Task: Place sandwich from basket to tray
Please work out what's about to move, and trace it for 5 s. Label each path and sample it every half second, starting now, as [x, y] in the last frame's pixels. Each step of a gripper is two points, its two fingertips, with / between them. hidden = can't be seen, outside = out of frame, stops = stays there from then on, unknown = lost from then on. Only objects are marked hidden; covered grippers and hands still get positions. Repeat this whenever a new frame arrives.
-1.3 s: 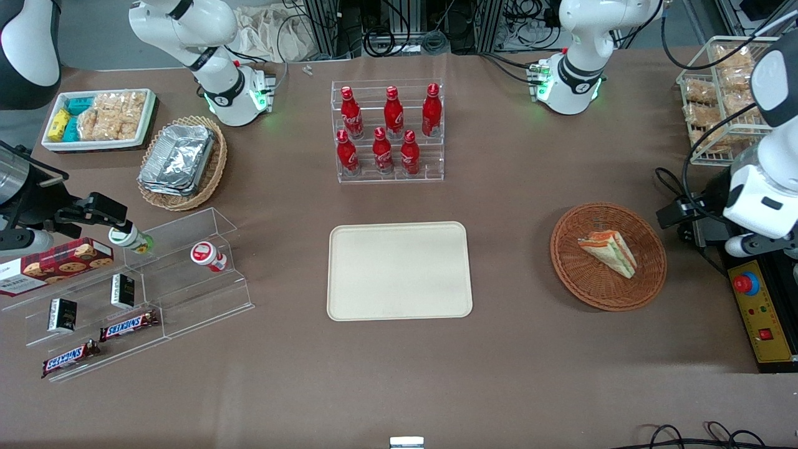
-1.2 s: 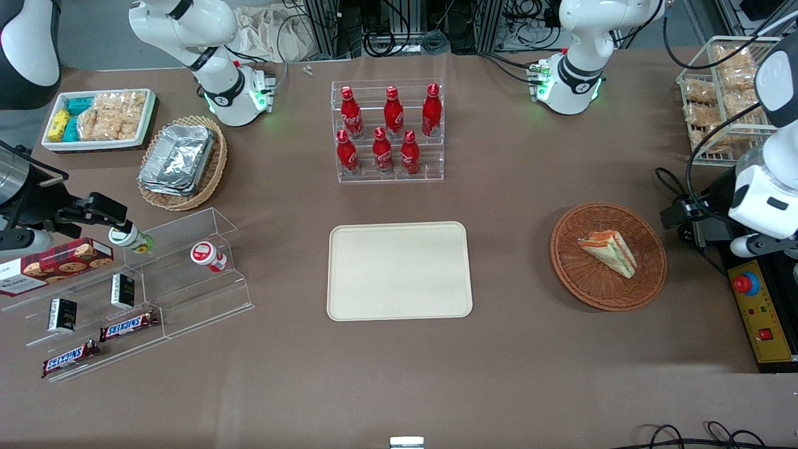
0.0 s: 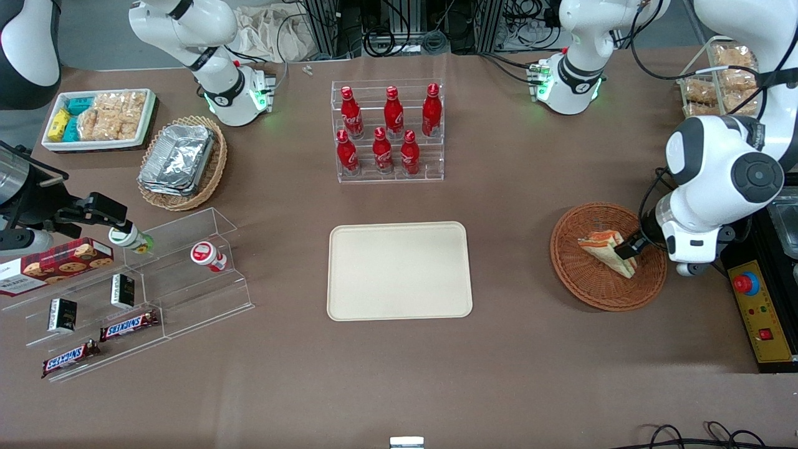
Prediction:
triangular sandwich: [608, 252] [608, 252] [608, 252] [608, 252] [608, 252] [608, 254] [623, 252] [574, 247] [524, 243] hidden [444, 264]
gripper: [620, 253]/[644, 229] [625, 261]/[642, 235] [615, 262]/[629, 235] [610, 261]/[624, 234] [607, 262]/[619, 238] [609, 255]/[613, 249] [623, 253]/[626, 248] [613, 251]/[618, 247] [503, 235]/[509, 234] [456, 245]/[462, 244] [440, 251]/[445, 250]

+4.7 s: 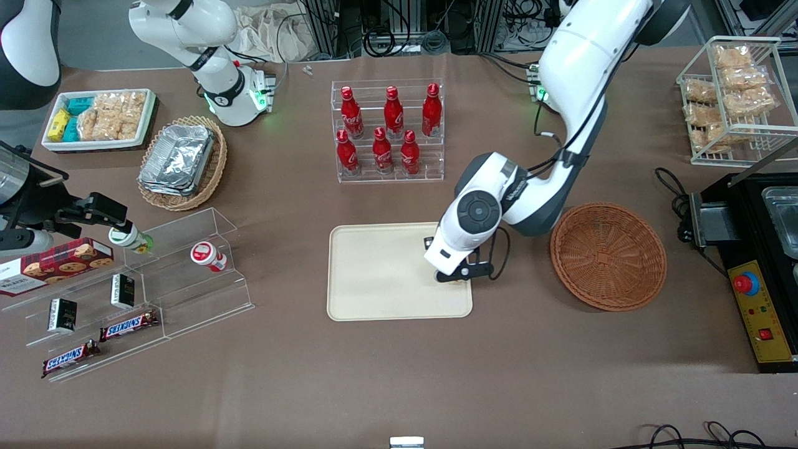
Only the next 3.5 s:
gripper: [444, 248]/[449, 247] [441, 252]/[446, 252] [442, 255]/[447, 255] [435, 259]/[452, 258] [443, 261]/[480, 255] [548, 239]/[591, 223] [630, 224]/[677, 213] [646, 228]/[693, 217]

